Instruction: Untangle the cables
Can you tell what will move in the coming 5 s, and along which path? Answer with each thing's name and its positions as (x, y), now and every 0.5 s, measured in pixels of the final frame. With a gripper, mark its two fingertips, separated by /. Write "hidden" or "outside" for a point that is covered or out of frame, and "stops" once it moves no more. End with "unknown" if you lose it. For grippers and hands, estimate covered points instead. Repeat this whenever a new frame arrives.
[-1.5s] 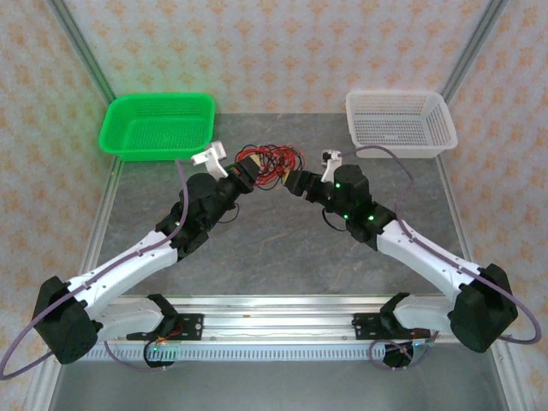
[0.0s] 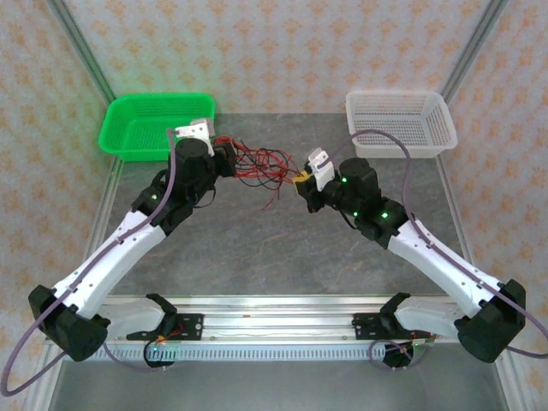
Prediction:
red cable: (257, 164) (262, 183) (267, 203) (261, 212) (256, 215) (257, 209) (257, 204) (253, 203) (260, 208) (270, 212) (273, 213)
red cable: (261, 165) (267, 184) (272, 203) (266, 212) (260, 214) (262, 209) (262, 204) (258, 203) (264, 208) (273, 213) (279, 214)
red cable: (265, 172) (268, 190) (272, 209) (265, 216) (259, 218) (262, 214) (262, 209) (259, 207) (265, 212) (276, 218) (283, 220)
black cable: (259, 167) (264, 188) (270, 208) (265, 214) (261, 215) (262, 212) (262, 208) (259, 207) (265, 209) (275, 214) (279, 217)
black cable: (257, 165) (263, 185) (269, 205) (259, 205) (253, 203) (255, 201) (254, 198) (252, 198) (259, 199) (267, 202) (270, 203)
black cable: (261, 171) (267, 192) (274, 212) (268, 218) (263, 218) (265, 216) (265, 212) (263, 210) (268, 212) (279, 219) (286, 222)
robot's left gripper: (226, 144)/(228, 144) (230, 151)/(232, 151) (239, 191)/(240, 190) (231, 209)/(232, 209) (231, 211)/(232, 210) (235, 200)/(236, 199) (234, 204)/(236, 203) (226, 185)/(227, 185) (212, 197)/(234, 191) (206, 187)/(228, 181) (224, 217)/(245, 214)
robot's right gripper: (296, 178)/(296, 178) (304, 190)/(304, 190) (309, 207)/(310, 207) (301, 218)/(312, 219) (275, 220)/(292, 217) (276, 230)/(288, 220) (277, 209)/(277, 208) (293, 213)/(294, 212) (310, 222)/(311, 221) (314, 220)/(334, 218) (292, 188)/(320, 190)

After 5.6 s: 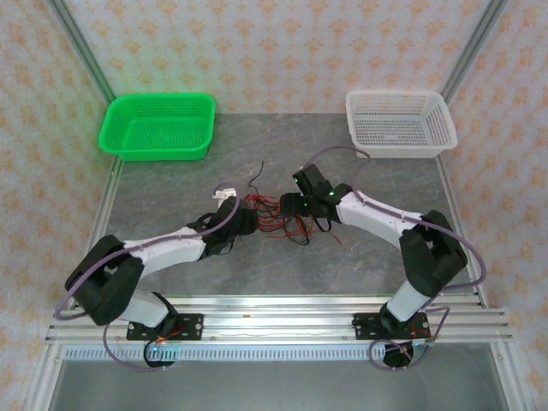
red cable: (276, 214) (284, 211) (290, 201) (295, 176) (320, 170) (307, 184) (287, 203) (282, 208) stops
red cable: (283, 215) (289, 212) (294, 202) (297, 174) (322, 170) (311, 182) (293, 200) stops
red cable: (292, 222) (299, 220) (304, 213) (305, 185) (328, 178) (316, 189) (303, 215) stops
black cable: (283, 218) (290, 216) (295, 207) (294, 176) (315, 168) (294, 194) (273, 212) (269, 214) stops
black cable: (272, 203) (280, 200) (287, 193) (295, 171) (314, 164) (296, 180) (287, 193) stops
black cable: (290, 223) (296, 221) (300, 213) (298, 183) (321, 175) (304, 200) (298, 216) (293, 219) stops
robot's left gripper: (230, 216)/(251, 214) (217, 210)/(228, 207) (218, 204)/(229, 201) (216, 196)/(232, 196) (210, 197)/(226, 196) (202, 192)/(221, 189) (208, 190)/(226, 187) (244, 203)/(257, 202) (248, 210)/(259, 209) (247, 205)/(258, 205) (244, 204)/(254, 203)
robot's right gripper: (287, 206)/(310, 205) (307, 217)/(308, 217) (313, 200)/(313, 200) (306, 159)/(306, 159) (316, 148)/(317, 148) (274, 206)/(280, 204) (274, 188)/(289, 188) (305, 187)/(319, 188) (315, 192)/(329, 194) (313, 193)/(327, 195) (311, 195)/(324, 197)

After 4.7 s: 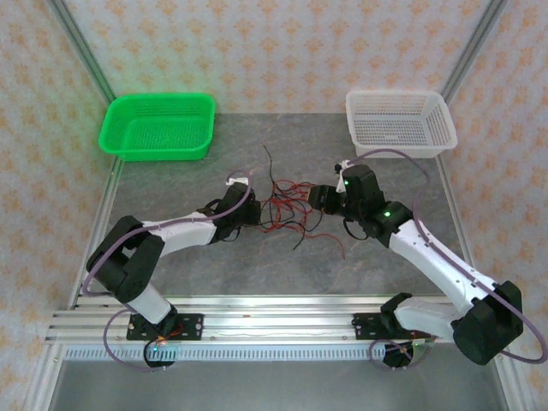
red cable: (281, 208) (277, 206) (278, 206) (277, 205) (273, 193) (271, 187) (261, 185) (255, 162) (233, 133) (192, 112) (183, 115)
red cable: (292, 200) (290, 199) (290, 199) (290, 199) (289, 198) (286, 205) (278, 213) (279, 213) (291, 209) (302, 208) (302, 208)
red cable: (301, 218) (299, 218) (299, 218) (298, 218) (295, 218) (287, 222) (276, 229) (271, 229) (281, 225) (294, 224) (294, 224)
black cable: (269, 214) (267, 212) (267, 212) (267, 211) (268, 205) (261, 206) (254, 213) (256, 210) (264, 205) (276, 204) (276, 204)
black cable: (285, 193) (285, 193) (285, 193) (285, 193) (283, 191) (280, 196) (274, 200) (274, 203) (281, 202) (290, 200) (290, 200)
black cable: (293, 219) (292, 219) (292, 219) (291, 219) (288, 214) (283, 215) (273, 220) (267, 222) (272, 229) (284, 229) (284, 229)
robot's left gripper: (247, 206)/(256, 206) (238, 200)/(249, 200) (240, 207)/(254, 208) (248, 211)/(248, 211) (255, 178)/(255, 178) (257, 162)/(257, 162) (251, 161)/(251, 161) (237, 123)/(237, 123) (197, 85)/(197, 85) (159, 65)/(159, 65) (136, 55)/(136, 55)
robot's right gripper: (312, 194)/(325, 196) (311, 196)/(324, 198) (310, 196)/(323, 198) (309, 196)/(322, 199) (295, 201)/(308, 204) (279, 184)/(293, 187) (259, 198)/(272, 201) (268, 218)/(279, 220) (292, 210)/(304, 213) (306, 196)/(320, 199) (310, 193)/(325, 196)

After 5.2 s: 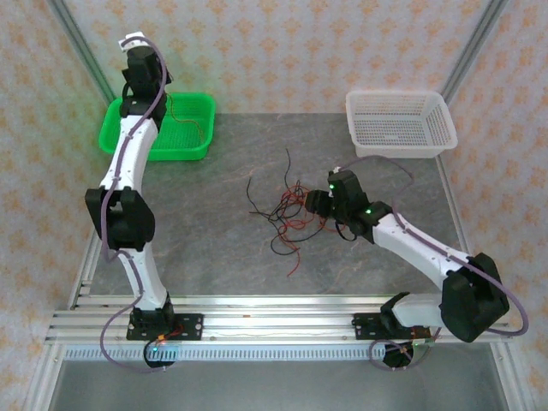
red cable: (180, 116) (173, 134) (168, 135) stops
red cable: (302, 208) (302, 208) (302, 208) (302, 208) (302, 208) (301, 197) (296, 170) (288, 137) (281, 107) (280, 149) (276, 163)
red cable: (294, 224) (294, 224) (294, 224) (294, 224) (294, 224) (296, 219) (297, 209) stops
black cable: (284, 229) (284, 229) (284, 229) (284, 229) (284, 229) (285, 223) (282, 215) (279, 219) stops
robot's left gripper: (140, 61)/(140, 61) (152, 110)/(152, 110) (145, 136)/(166, 123) (115, 80)/(144, 63) (127, 105)/(155, 89) (151, 130)/(172, 120) (192, 156)/(205, 153) (227, 172)/(242, 173) (236, 170)/(253, 173) (228, 137)/(250, 148) (248, 137)/(268, 154)
robot's right gripper: (310, 199)/(325, 202) (308, 204)/(322, 206) (306, 206)/(320, 209) (299, 207)/(314, 210) (305, 209)/(316, 211) (307, 195)/(307, 195) (301, 144)/(301, 144) (305, 99)/(305, 99) (301, 81)/(301, 81) (285, 125)/(285, 125) (277, 140)/(277, 140)

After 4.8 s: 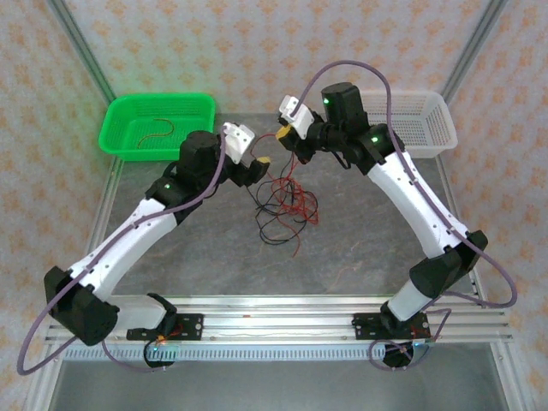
red cable: (276, 161) (276, 166) (265, 160) (227, 124) (195, 97) (182, 110) (169, 122) (159, 131) stops
robot's left gripper: (243, 139)/(266, 157) (253, 140)/(261, 146) (248, 142)/(248, 142) (209, 108)/(209, 108) (162, 68)/(162, 68) (147, 86)/(147, 86) (147, 108)/(170, 105) (141, 83)/(171, 76) (143, 66)/(173, 58) (156, 73)/(178, 65) (157, 94)/(180, 86)
robot's right gripper: (278, 136)/(278, 136) (278, 144)/(278, 144) (273, 142)/(285, 126) (290, 139)/(315, 124) (298, 161)/(323, 153) (297, 166)/(320, 161) (289, 172)/(312, 169) (285, 187)/(302, 188) (283, 193)/(294, 194) (281, 189)/(287, 190) (282, 180)/(282, 180)

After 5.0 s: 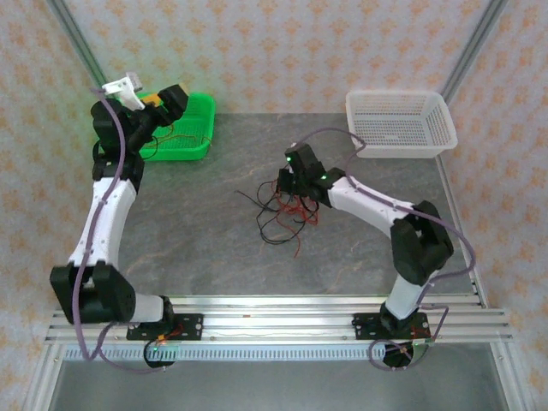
black cable: (269, 195) (284, 156) (300, 103) (331, 70) (378, 70) (396, 98) (383, 123) stops
robot's left gripper: (158, 94)/(181, 86) (137, 133)/(166, 123) (157, 150)/(183, 142) (178, 168)/(203, 162) (179, 176)/(204, 169) (178, 182)/(203, 175) (179, 187)/(205, 179) (183, 195)/(209, 186) (195, 202)/(220, 195) (225, 218)/(244, 215) (247, 226)/(262, 225)
robot's right gripper: (282, 181)/(282, 181) (284, 129)/(284, 129) (303, 80)/(303, 80) (338, 40)/(338, 40) (391, 39)/(391, 39) (409, 70)/(409, 70) (396, 107)/(396, 107) (389, 117)/(400, 122) (385, 114)/(408, 125) (398, 98)/(424, 112) (383, 111)/(409, 122)

